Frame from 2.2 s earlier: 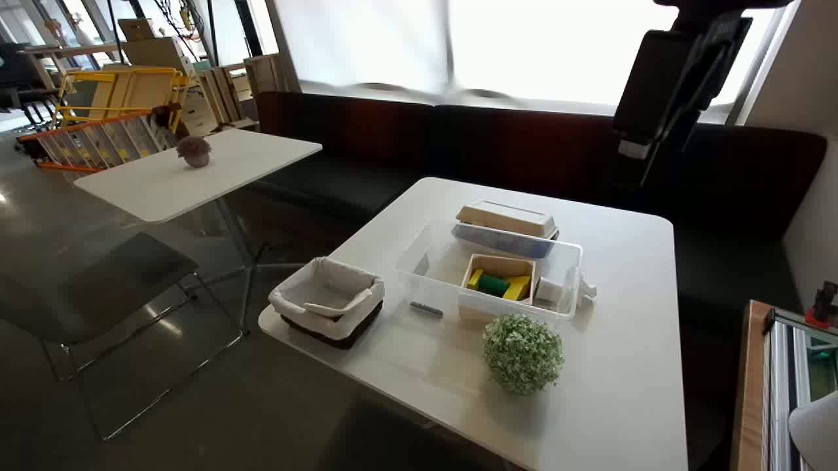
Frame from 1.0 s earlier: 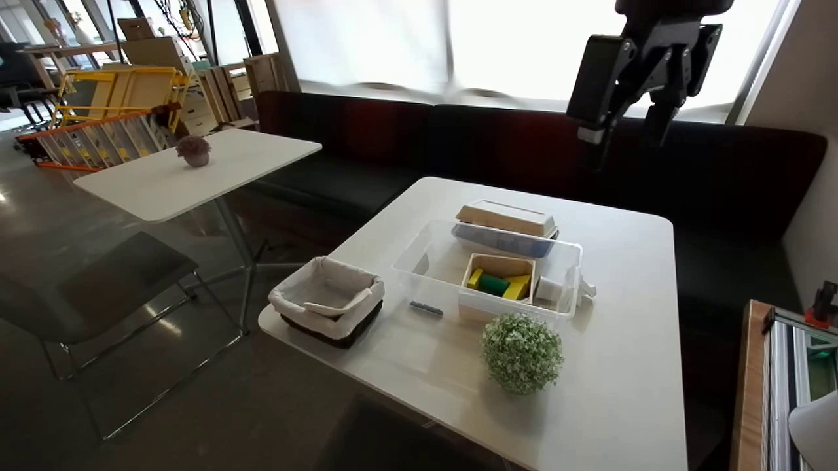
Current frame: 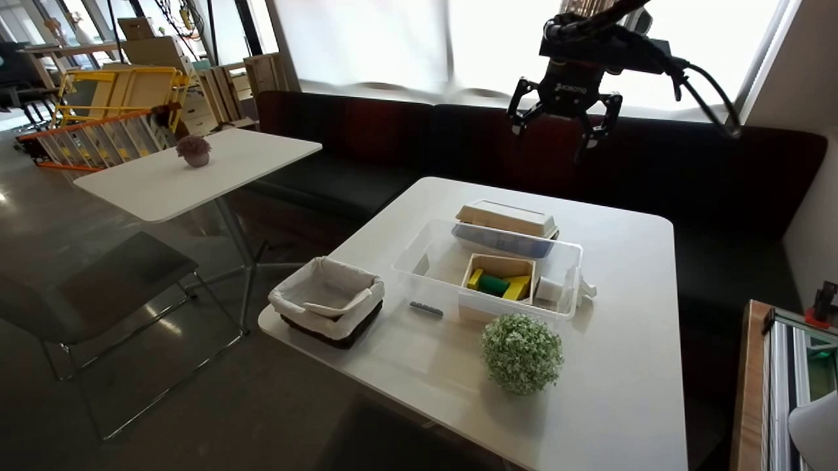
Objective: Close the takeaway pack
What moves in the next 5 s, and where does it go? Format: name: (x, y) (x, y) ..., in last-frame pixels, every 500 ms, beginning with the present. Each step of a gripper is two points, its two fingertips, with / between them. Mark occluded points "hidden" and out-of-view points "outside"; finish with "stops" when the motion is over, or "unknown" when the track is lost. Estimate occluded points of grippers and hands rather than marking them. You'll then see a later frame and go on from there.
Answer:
gripper: (574, 161)/(520, 151) (551, 167)/(505, 152) (559, 173)/(513, 160) (555, 204)/(514, 189) (539, 213)/(502, 196) (533, 221)/(497, 204) (526, 228)/(490, 212) (521, 231)/(487, 216) (522, 237)/(488, 223) stops

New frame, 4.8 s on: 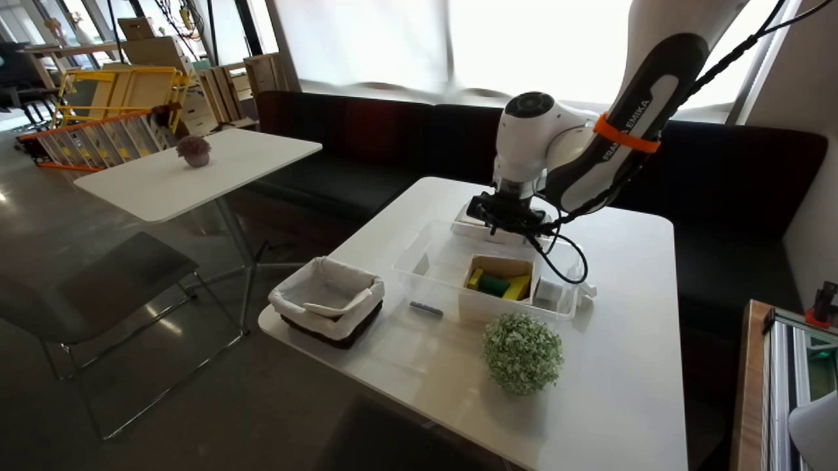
gripper: (523, 240)/(488, 228) (515, 242)/(480, 230) (507, 237)/(472, 225) (496, 230)/(459, 221) (491, 227)/(454, 218) (473, 216)/(439, 206) (474, 222)/(440, 213) (476, 227)/(442, 218) (475, 233)/(442, 222) (468, 220)/(436, 207) (469, 202)/(438, 188)

